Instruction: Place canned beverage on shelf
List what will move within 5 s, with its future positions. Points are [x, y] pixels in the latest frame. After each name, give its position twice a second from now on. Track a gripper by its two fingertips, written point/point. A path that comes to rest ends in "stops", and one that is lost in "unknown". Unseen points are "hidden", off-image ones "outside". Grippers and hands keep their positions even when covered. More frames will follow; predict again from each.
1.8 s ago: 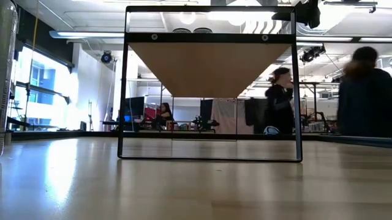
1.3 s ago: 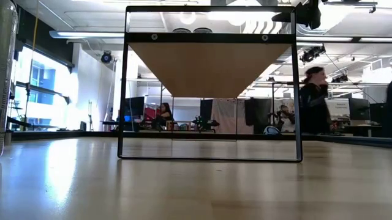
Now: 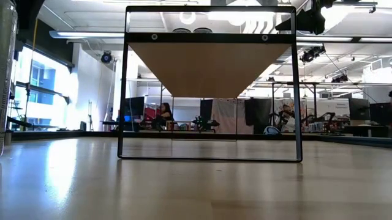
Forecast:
silver Celsius beverage can: [4, 76] [6, 76] [6, 76] [5, 76] [4, 75] [8, 66] [14, 51] [24, 23] hidden hidden hidden
robot's left gripper: [28, 36]/outside [35, 56]/outside [31, 63]/outside [24, 63]/outside [13, 59]/outside [10, 52]/outside [33, 22]/outside outside outside outside outside
robot's right gripper: outside/[274, 28] outside/[274, 27] outside/[274, 27] outside/[274, 27] outside/[274, 27] outside/[275, 28] outside/[275, 28] outside/[275, 29] outside/[269, 11] outside/[267, 4] outside/[265, 12]

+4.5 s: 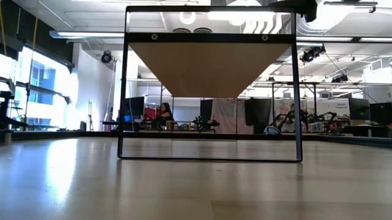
silver Celsius beverage can: hidden hidden [189, 12] [179, 19] [179, 20] [180, 21] [179, 21] [175, 22] [172, 22] [171, 23] [178, 22]
robot's left gripper: outside outside outside [177, 19]/[180, 7] [179, 20]/[180, 7] [180, 20]/[182, 7] [180, 19]/[181, 7] [184, 19]/[176, 14] [182, 22]/[172, 19] [182, 16]/[173, 7] [181, 21]/[171, 11]
robot's right gripper: outside/[267, 4] outside/[265, 12] outside/[256, 28] outside/[249, 24] stops

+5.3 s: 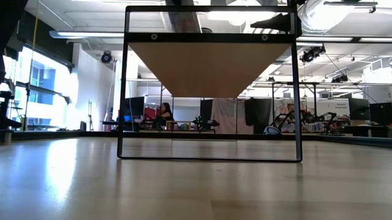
silver Celsius beverage can: [184, 22] [178, 22] [173, 23] [170, 24] stops
robot's left gripper: [187, 19]/[179, 9] [178, 23]/[168, 13] [178, 23]/[168, 13] [176, 25]/[165, 15] [177, 31]/[164, 19] [179, 31]/[164, 18] [182, 22]/[166, 6] [186, 3]/outside [180, 3]/outside [166, 8]/outside [165, 11]/outside

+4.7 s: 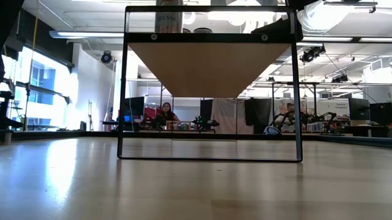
silver Celsius beverage can: [168, 26] [168, 26] [168, 26] [168, 26] [168, 26] [169, 26] [170, 25] [172, 22] stops
robot's left gripper: [166, 8]/outside [161, 19]/[184, 1] [162, 19]/[182, 0] [162, 19]/[183, 2] [162, 19]/[183, 2] [165, 27]/[187, 12] [165, 25]/[185, 9] [168, 21]/[181, 10] [169, 21]/[180, 9] [178, 19]/[175, 11] [179, 23]/[171, 17]

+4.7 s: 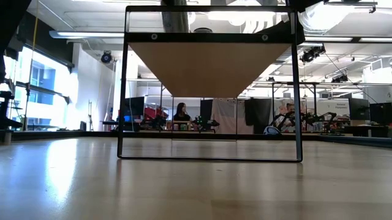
silver Celsius beverage can: [175, 20] [174, 23] [173, 25] [178, 25] [174, 26] stops
robot's left gripper: [180, 19]/[172, 12] [179, 25]/[170, 18] [178, 25]/[172, 14] [179, 26]/[173, 17] [180, 26]/[175, 16] [180, 27]/[173, 15] [180, 29]/[173, 16] [180, 32]/[171, 18] [180, 31]/[171, 17] [186, 28]/[179, 15] [190, 27]/[183, 14]

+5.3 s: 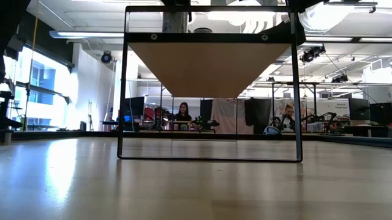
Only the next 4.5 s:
robot's left gripper: [187, 23]/[173, 16] [192, 17]/[174, 16] [191, 22]/[174, 19] [200, 18]/[185, 16] [193, 21]/[180, 16] [189, 24]/[172, 18] [188, 29]/[171, 23] [189, 28]/[173, 22] [187, 29]/[173, 24] [185, 28]/[169, 21]

